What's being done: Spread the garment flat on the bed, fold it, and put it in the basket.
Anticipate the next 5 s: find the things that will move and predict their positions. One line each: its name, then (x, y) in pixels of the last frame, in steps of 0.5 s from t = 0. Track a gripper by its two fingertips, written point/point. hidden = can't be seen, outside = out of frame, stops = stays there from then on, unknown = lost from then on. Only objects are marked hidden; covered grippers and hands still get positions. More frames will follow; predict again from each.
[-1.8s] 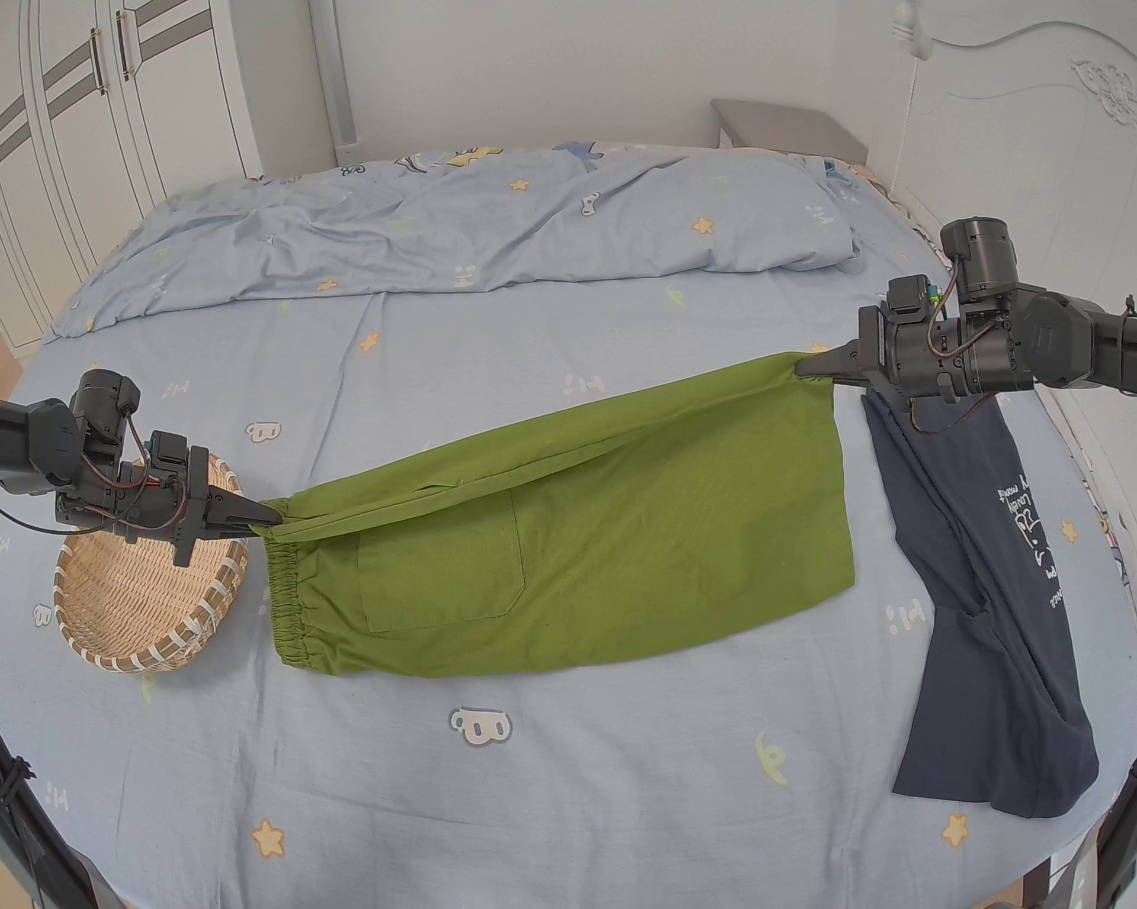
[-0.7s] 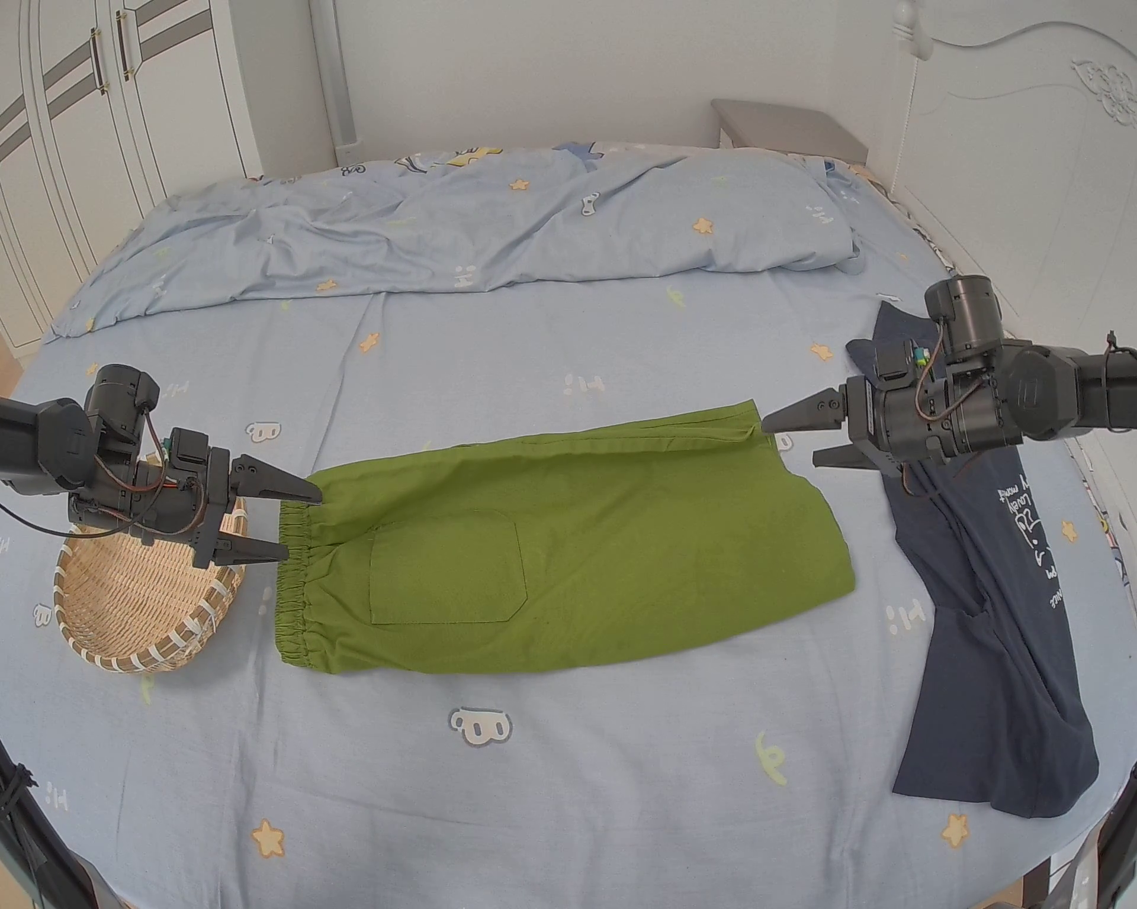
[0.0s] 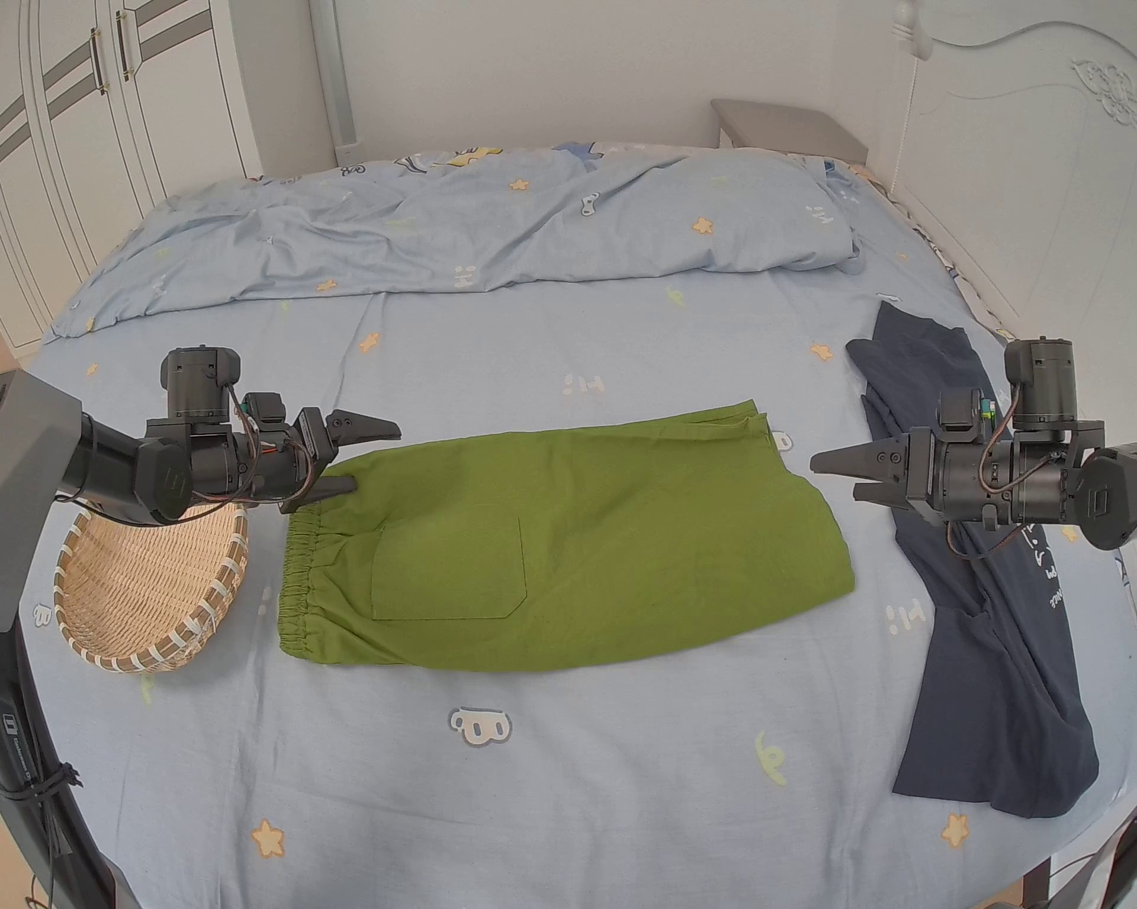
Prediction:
robot's left gripper: (348, 476)/(389, 428) (340, 483)/(379, 433) (307, 541)/(349, 498) (277, 582)/(323, 557) (302, 598)/(350, 577) (327, 593)/(361, 560) (349, 583)/(353, 576) (334, 554)/(337, 546) stops
robot's right gripper: (809, 465)/(850, 491) (817, 457)/(857, 484) (821, 451)/(860, 477) (814, 461)/(853, 485) (813, 463)/(852, 487) (812, 464)/(852, 488) (811, 466)/(853, 490) (826, 489)/(874, 503) (782, 515)/(824, 526) (758, 507)/(796, 521) (781, 516)/(784, 517)

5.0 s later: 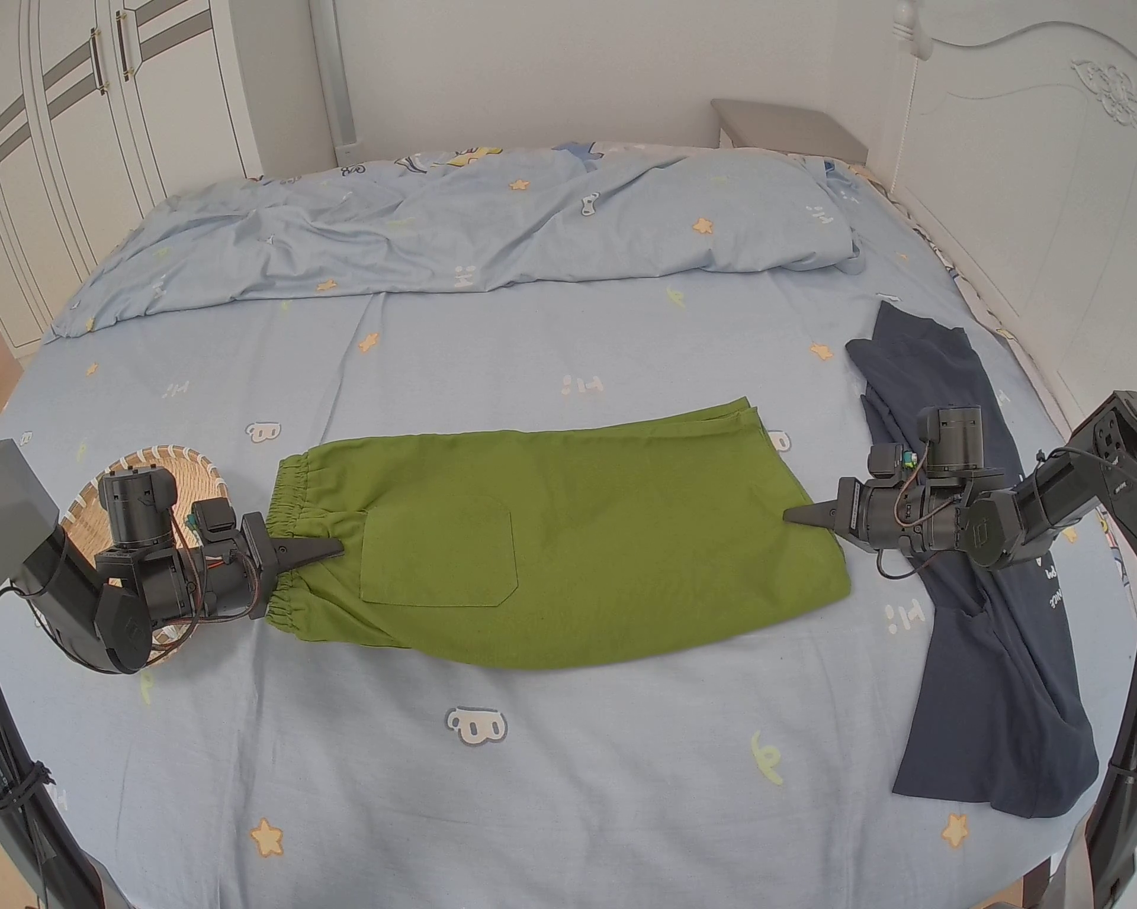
green shorts: (558, 536) (568, 557) (567, 672) (561, 766) (543, 776) (520, 772) (483, 755) (454, 735) (473, 730) (537, 746) (590, 774)
robot's left gripper: (328, 548)/(332, 540) (321, 572)/(325, 562) (292, 627)/(297, 618) (272, 737)/(278, 732) (265, 745)/(271, 741) (251, 735)/(257, 731) (206, 686)/(212, 683) (186, 639)/(194, 637) (270, 651)/(282, 656) (449, 688)/(468, 699) (571, 762)/(592, 776)
robot's right gripper: (781, 516)/(784, 517) (805, 491)/(809, 494) (851, 619)/(855, 621) (853, 771)/(856, 770) (814, 778)/(820, 776) (802, 777)/(840, 769) (843, 641)/(873, 645) (885, 558)/(905, 568) (897, 553)/(915, 563) (895, 558)/(914, 567) (892, 562)/(912, 570)

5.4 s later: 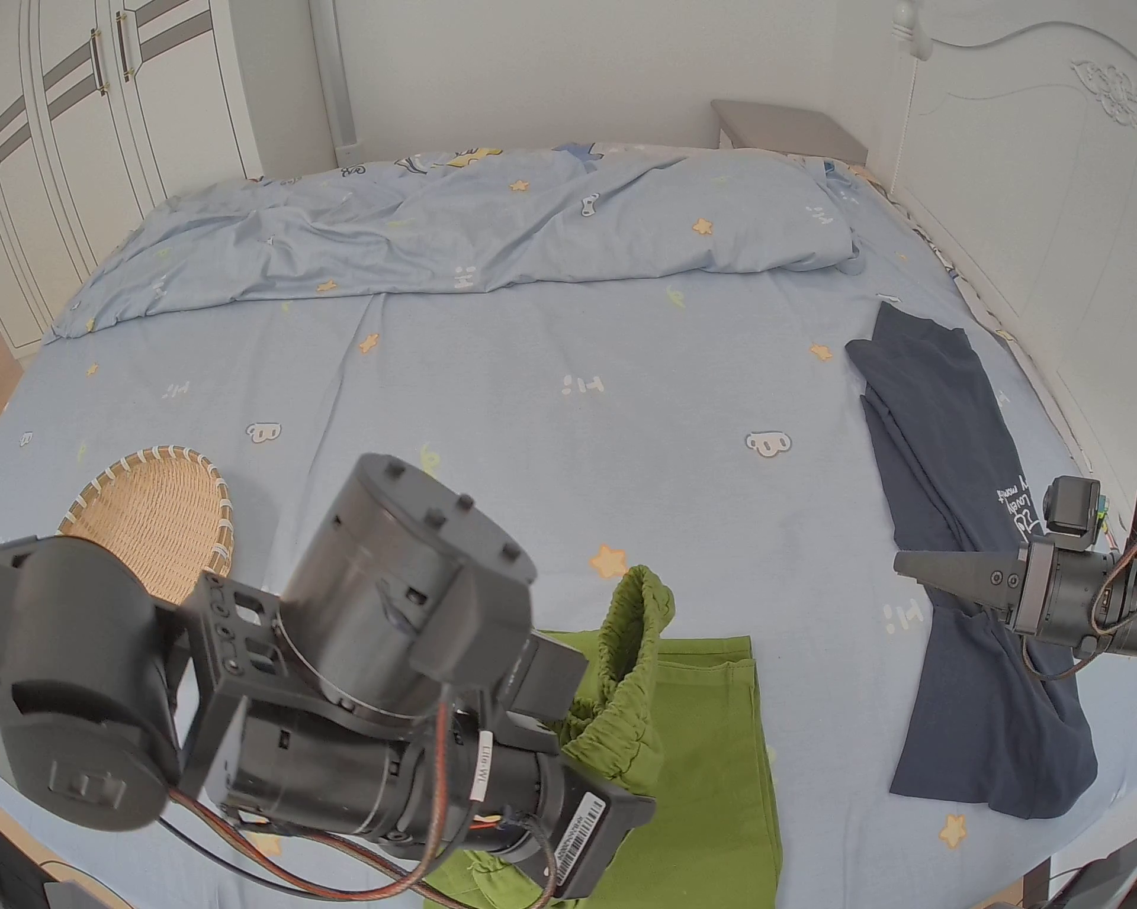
green shorts: (604, 785) (615, 792) (615, 792) (615, 792) (616, 791) (619, 790) (603, 769) (513, 696) (451, 642) (446, 635) (444, 629)
robot's left gripper: (627, 786)/(649, 799) (695, 752)/(839, 798) (608, 634)/(725, 643) (442, 709)/(492, 716) (470, 790)/(522, 802) (527, 817)/(583, 829) (551, 792)/(558, 792) (460, 709)/(467, 706) (405, 611)/(412, 608) (414, 617)/(421, 614) (429, 633)/(436, 631)
robot's right gripper: (892, 563)/(912, 571) (891, 563)/(912, 571) (884, 578)/(903, 582) (876, 596)/(894, 594) stops

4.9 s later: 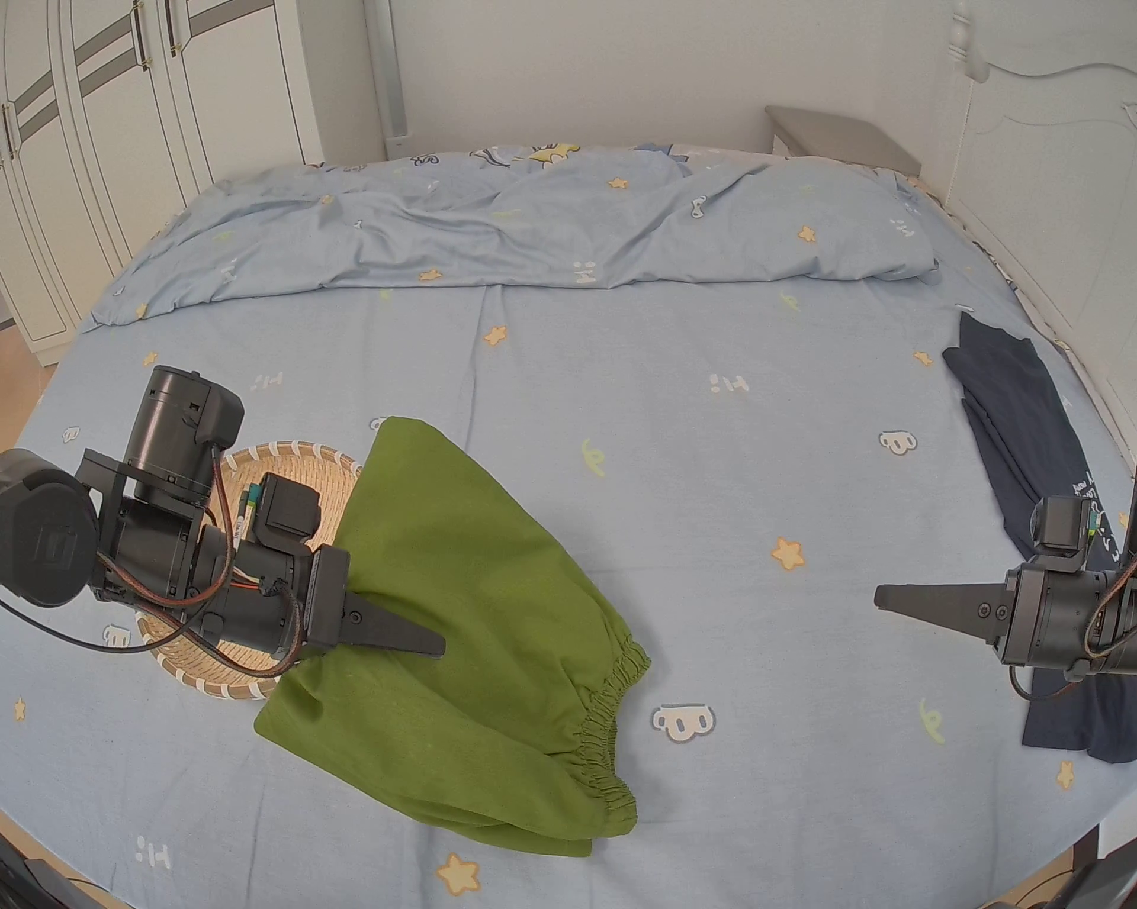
green shorts: (451, 644) (414, 569) (309, 482) (287, 516) (282, 538) stops
robot's left gripper: (428, 634)/(435, 632) (410, 565)/(417, 564) (253, 402)/(259, 398) (224, 519)/(230, 515) (231, 576)/(238, 572) (228, 603)/(257, 588) (167, 569)/(237, 543) (144, 475)/(224, 453) (101, 555)/(181, 550) (42, 703)/(105, 714) (64, 758)/(144, 817)
robot's right gripper: (872, 597)/(894, 595) (872, 597)/(894, 596) (872, 596)/(893, 595) (880, 591)/(899, 589) (881, 595)/(899, 591) (881, 595)/(899, 591) (881, 595)/(899, 590) (900, 640)/(924, 592) (944, 751)/(984, 683) (985, 860)/(1028, 779) (1038, 803)/(1087, 741)

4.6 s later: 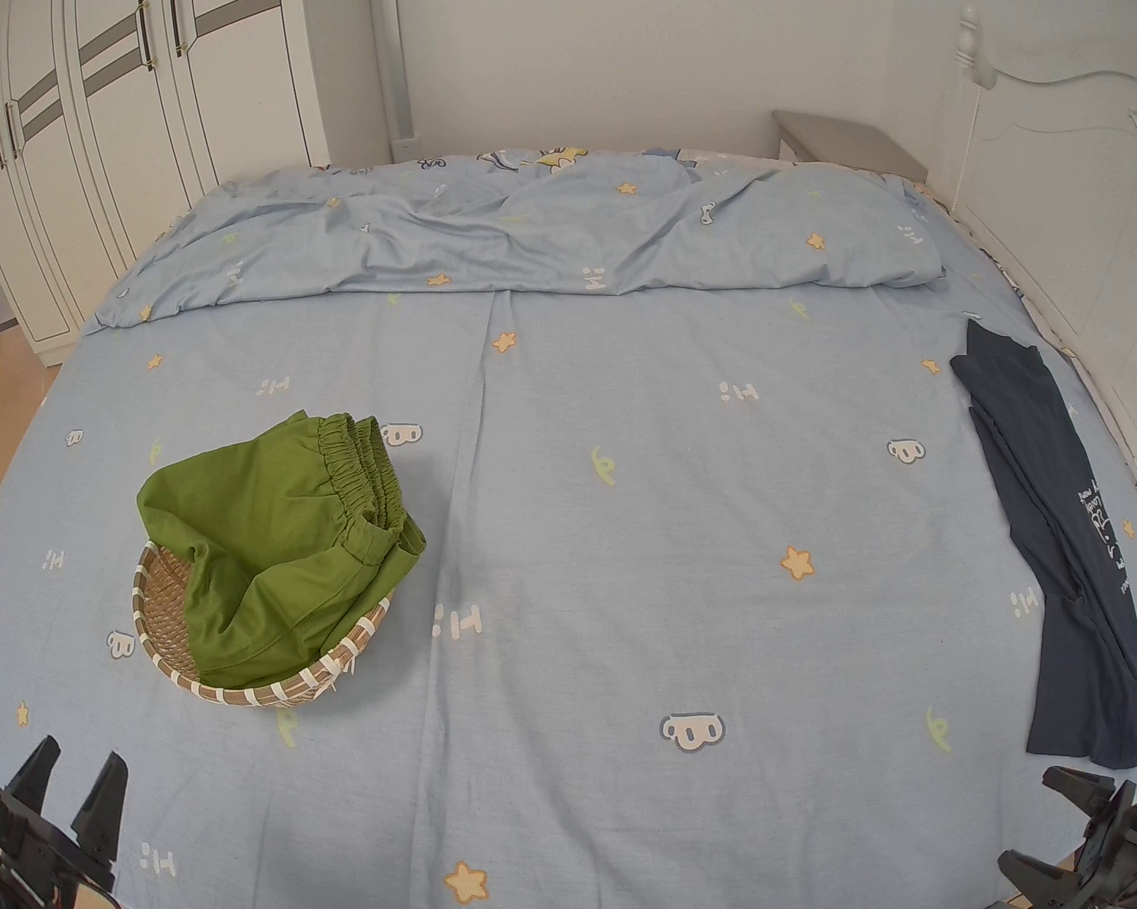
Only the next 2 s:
robot's left gripper: (50, 732)/(112, 750) (62, 757)/(141, 817) (57, 764)/(139, 813) stops
robot's right gripper: (996, 856)/(1041, 775) (1042, 796)/(1092, 738) (1060, 775)/(1123, 715) (1069, 762)/(1129, 722) (1070, 761)/(1130, 720)

